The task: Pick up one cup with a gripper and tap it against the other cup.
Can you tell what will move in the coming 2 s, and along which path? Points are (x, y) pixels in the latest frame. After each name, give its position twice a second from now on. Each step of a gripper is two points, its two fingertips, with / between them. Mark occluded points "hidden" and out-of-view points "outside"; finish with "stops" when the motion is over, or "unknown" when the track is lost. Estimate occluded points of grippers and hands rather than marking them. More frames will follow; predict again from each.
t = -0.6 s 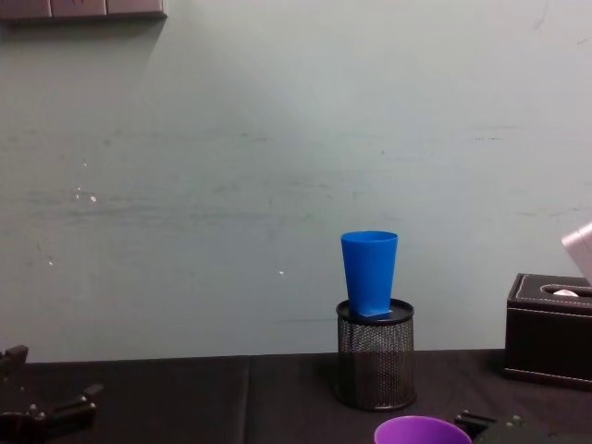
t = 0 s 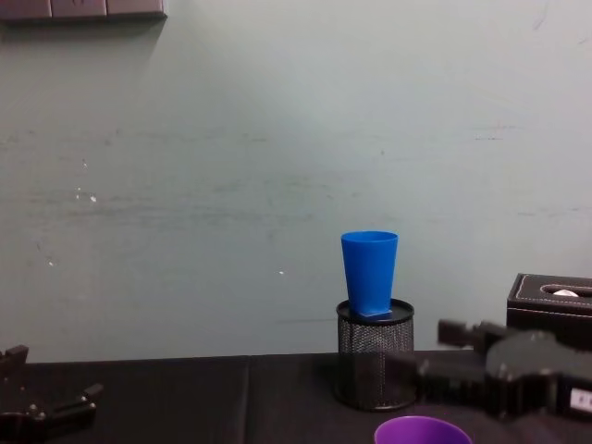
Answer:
right gripper: (392, 366)/(443, 332) (449, 371)/(512, 350) (494, 376)/(568, 364) stops

